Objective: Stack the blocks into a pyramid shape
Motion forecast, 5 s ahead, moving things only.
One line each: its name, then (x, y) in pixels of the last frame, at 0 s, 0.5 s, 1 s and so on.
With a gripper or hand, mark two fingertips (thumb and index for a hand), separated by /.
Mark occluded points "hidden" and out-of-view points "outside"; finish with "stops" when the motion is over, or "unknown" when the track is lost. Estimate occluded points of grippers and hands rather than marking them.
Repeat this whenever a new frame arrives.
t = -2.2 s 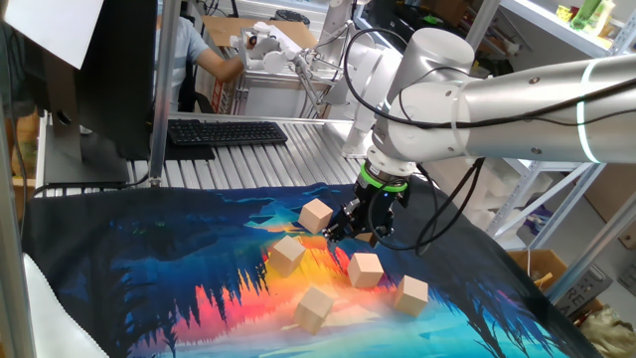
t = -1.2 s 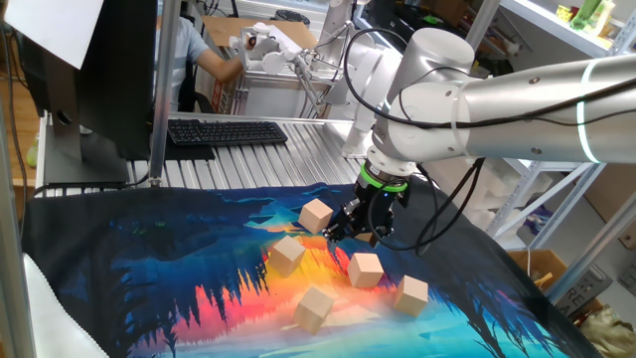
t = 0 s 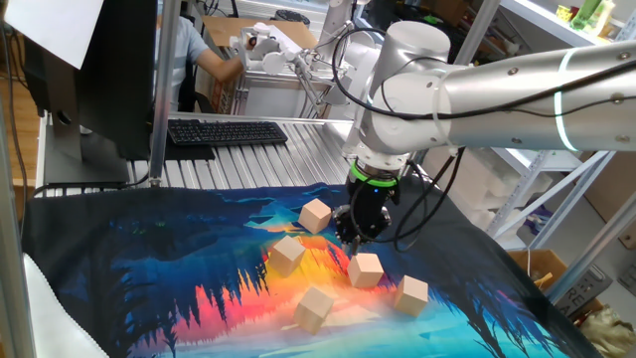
gripper: (343, 254)/(355, 254) (352, 252)/(352, 252) (355, 246)/(355, 246) (353, 249)/(363, 248) (351, 247)/(367, 246) (349, 246)/(364, 244) (349, 245)/(364, 244) (350, 244)/(364, 243) (346, 243)/(361, 242) (340, 242)/(356, 241) (339, 241)/(355, 241)

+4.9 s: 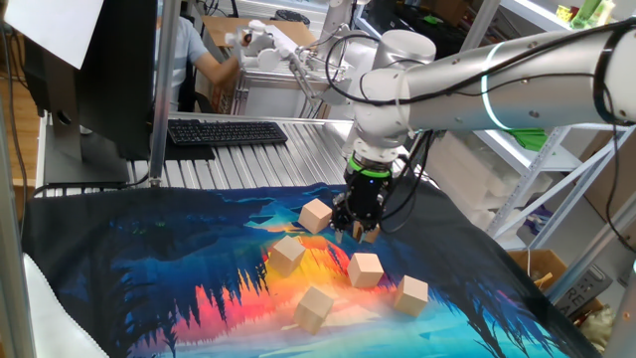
wooden cube block: (365, 271) (365, 271) (365, 271) (365, 271) (365, 271) (365, 271) (364, 270) (360, 269) (357, 268) (353, 267) (347, 271)
human hand: (245, 37)/(250, 40) (244, 38)/(249, 41) (249, 41)/(254, 45) (254, 44)/(259, 48) (256, 48)/(261, 52) (257, 54)/(262, 58) (257, 60)/(262, 64) (255, 59)/(260, 63) (252, 58)/(257, 62) (250, 57)/(255, 61) (246, 59)/(251, 63)
gripper: (339, 241)/(355, 241) (341, 242)/(357, 242) (348, 243)/(363, 242) (357, 246)/(371, 244) (361, 250)/(376, 248) (354, 258)/(382, 256) (352, 266)/(380, 264) (355, 266)/(376, 264) (349, 262)/(370, 261) (338, 264)/(360, 262) (336, 266)/(358, 265)

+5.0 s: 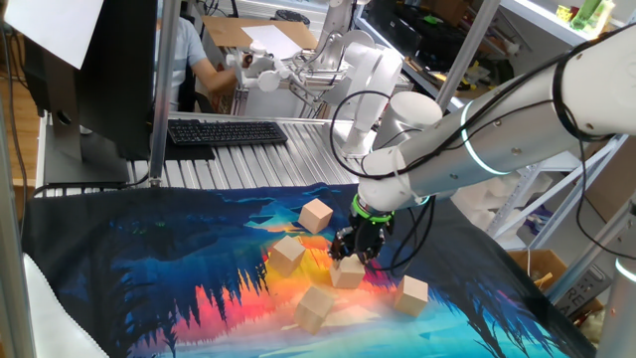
human hand: (246, 59)/(251, 63) (245, 58)/(250, 61) (243, 55)/(249, 58) (239, 50)/(245, 53) (234, 45)/(240, 48) (232, 43)/(237, 46) (232, 43)/(237, 46) (240, 43)/(246, 46) (250, 43)/(256, 46) (257, 43)/(263, 47) (250, 47)/(256, 51)
gripper: (336, 266)/(358, 265) (333, 266)/(357, 266) (326, 258)/(364, 258) (319, 251)/(348, 255) (312, 240)/(336, 246) (312, 239)/(336, 246) (312, 238)/(335, 246) (312, 238)/(336, 246) (313, 239)/(336, 247) (306, 240)/(329, 249) (292, 243)/(313, 254)

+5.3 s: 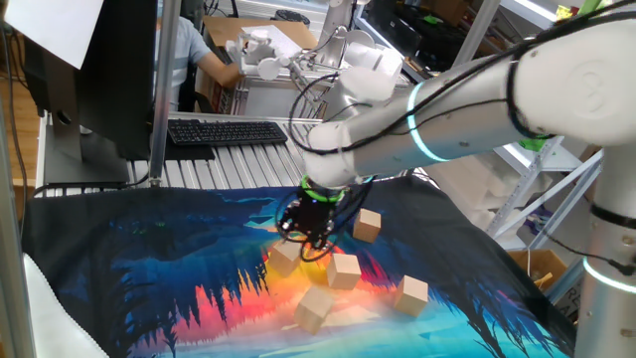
wooden cube block: (286, 256) (286, 256) (286, 256) (286, 256) (287, 255) (288, 255) (289, 255) (296, 256) (302, 258) (306, 261) (310, 266)
human hand: (246, 49)/(252, 53) (244, 48)/(250, 52) (241, 48)/(247, 52) (241, 49)/(247, 52) (242, 49)/(248, 53) (243, 50)/(249, 54) (244, 51)/(250, 55) (247, 52)/(253, 56) (250, 52)/(256, 56) (253, 54)/(259, 58) (258, 57)/(264, 61)
gripper: (284, 242)/(305, 254) (281, 238)/(302, 250) (278, 239)/(299, 250) (276, 237)/(304, 253) (275, 243)/(302, 259) (278, 247)/(299, 258) (284, 246)/(306, 255) (290, 254)/(312, 260) (293, 251)/(314, 260) (302, 254)/(320, 267) (309, 260)/(323, 277)

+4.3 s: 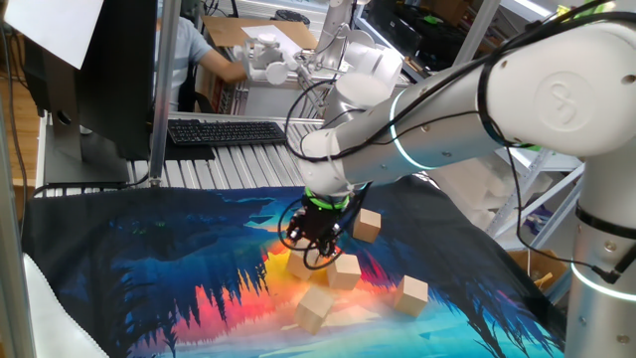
wooden cube block: (304, 259) (309, 264) (313, 269) (317, 271) stops
human hand: (251, 53)/(257, 57) (256, 56)/(262, 60) (261, 59)/(267, 63) stops
gripper: (296, 250)/(317, 261) (305, 257)/(322, 272) (311, 260)/(323, 278) (318, 261)/(325, 279) (319, 261)/(326, 279) (319, 261)/(326, 279) (318, 259)/(326, 277) (320, 259)/(327, 277) (320, 259)/(327, 278) (319, 257)/(327, 279) (317, 250)/(331, 281)

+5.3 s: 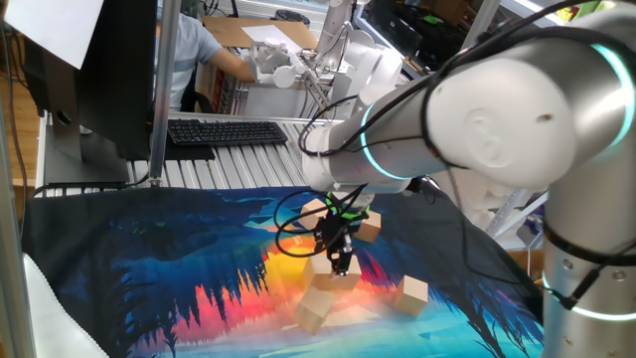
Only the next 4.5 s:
gripper: (318, 248)/(335, 276) (319, 251)/(332, 276) (317, 255)/(330, 280) (319, 259)/(329, 278) (319, 259)/(328, 278) (318, 258)/(328, 276) (318, 257)/(328, 276) (317, 256)/(329, 278) (319, 247)/(336, 271) (325, 247)/(343, 263)

